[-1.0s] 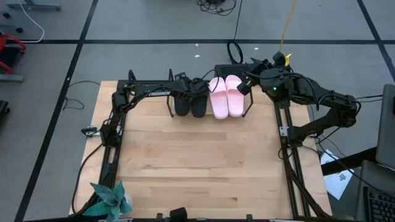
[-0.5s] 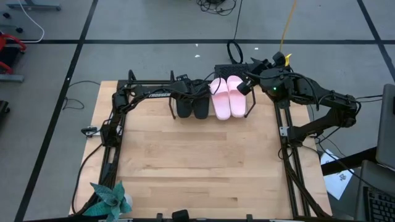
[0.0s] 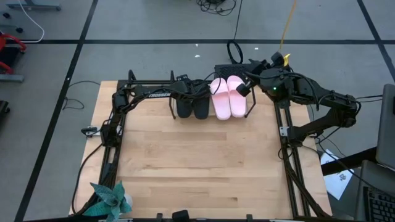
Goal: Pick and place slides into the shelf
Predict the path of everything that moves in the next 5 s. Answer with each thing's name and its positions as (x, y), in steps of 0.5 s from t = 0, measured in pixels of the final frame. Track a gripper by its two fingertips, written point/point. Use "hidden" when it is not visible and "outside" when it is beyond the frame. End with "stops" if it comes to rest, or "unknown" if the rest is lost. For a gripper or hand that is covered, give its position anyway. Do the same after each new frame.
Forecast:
robot's left gripper: (186, 89)/(187, 92) (186, 89)/(187, 92) (186, 87)/(188, 95) (187, 87)/(189, 96) (182, 79)/(188, 88) (144, 70)/(152, 79) (134, 93)/(139, 101) (160, 115)/(161, 124) (158, 112)/(158, 120) (158, 117)/(158, 124) (159, 120)/(160, 128)
robot's right gripper: (245, 64)/(249, 60) (244, 64)/(248, 61) (244, 64)/(248, 61) (244, 64)/(248, 61) (246, 63)/(250, 59) (270, 60)/(275, 56) (272, 96)/(273, 92) (258, 115)/(259, 111) (277, 114)/(276, 110) (260, 122)/(259, 119) (252, 126)/(251, 123)

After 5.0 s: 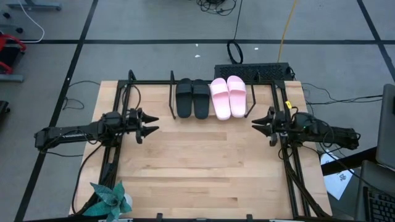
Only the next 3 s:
robot's right gripper: (252, 126)/(252, 122) (247, 129)/(247, 126) stops

